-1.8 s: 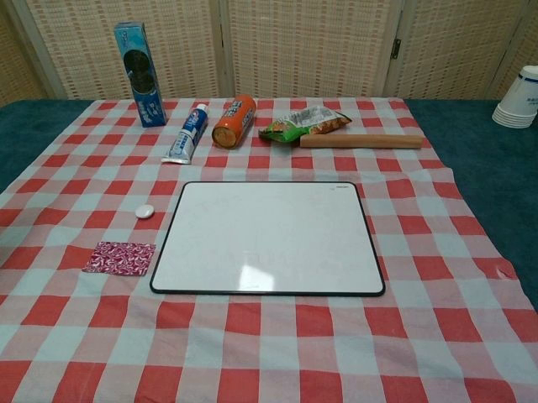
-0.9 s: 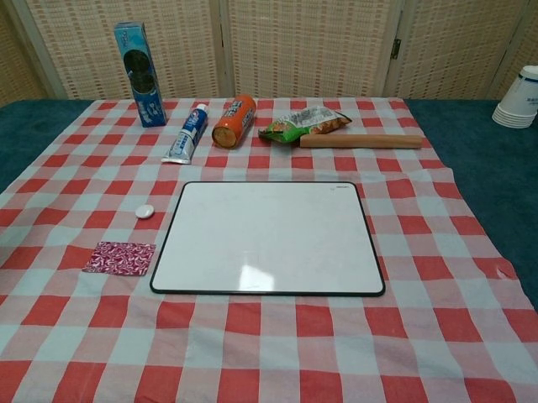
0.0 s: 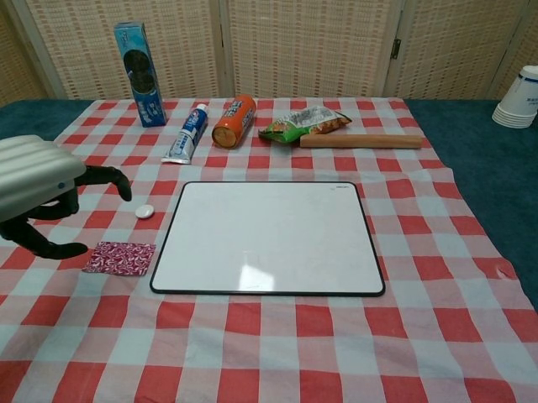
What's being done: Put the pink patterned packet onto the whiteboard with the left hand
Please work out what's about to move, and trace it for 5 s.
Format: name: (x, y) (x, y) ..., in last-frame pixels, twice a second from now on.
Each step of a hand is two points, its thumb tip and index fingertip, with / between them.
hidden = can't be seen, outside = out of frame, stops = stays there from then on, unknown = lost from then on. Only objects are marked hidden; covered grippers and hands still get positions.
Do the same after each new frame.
pink patterned packet: (120, 259) (120, 259) (120, 259) (120, 259) (120, 259) (120, 259) (121, 258) (121, 259) (132, 239) (184, 223) (225, 221)
left robot hand: (87, 248)/(128, 200) (110, 261)/(145, 222) (112, 268)/(145, 231) (105, 270)/(138, 234) (108, 274)/(140, 236) (108, 276)/(139, 238) (106, 275)/(134, 240) (104, 274)/(129, 241) (113, 254)/(136, 222) (166, 236)/(186, 205) (208, 232)/(226, 204)

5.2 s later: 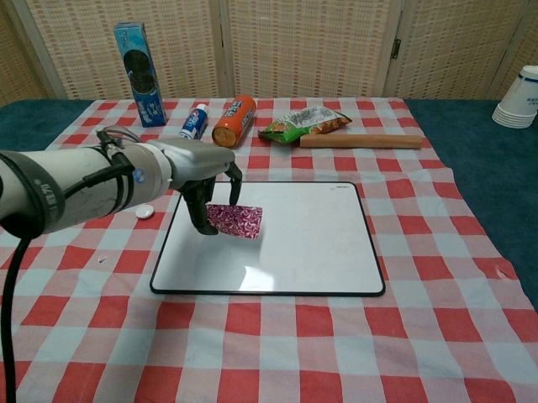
pink patterned packet: (232, 221) (240, 235) stops
white round magnet: (145, 212) (145, 212) (145, 212) (145, 212) (145, 212) (145, 212) (145, 212) (144, 212) (142, 212) (162, 199) (239, 209)
left robot hand: (217, 232)/(233, 204) (226, 234)/(248, 196) (176, 218)/(199, 181) (151, 219)/(165, 195) (146, 219)/(158, 199) (144, 220)/(155, 200) (142, 221)/(153, 203) (141, 222)/(151, 205) (140, 219)/(147, 205) (160, 207)/(168, 191) (236, 219)/(245, 201)

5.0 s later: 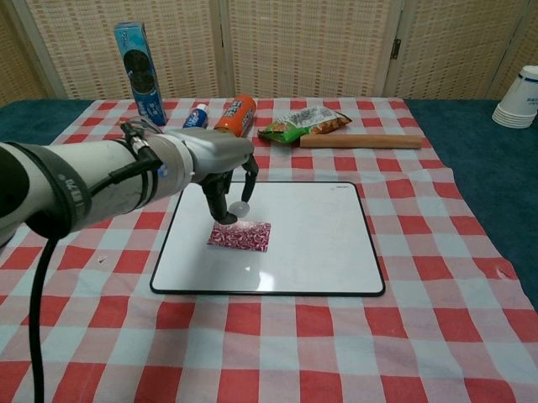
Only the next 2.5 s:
white round magnet: (239, 209) (243, 215) (246, 217) (254, 225) (257, 232) (257, 233)
left robot hand: (236, 219)/(245, 201) (241, 225)/(248, 207) (242, 225)/(250, 207) (241, 218)/(250, 197) (212, 177)/(223, 151) (112, 132)/(118, 99)

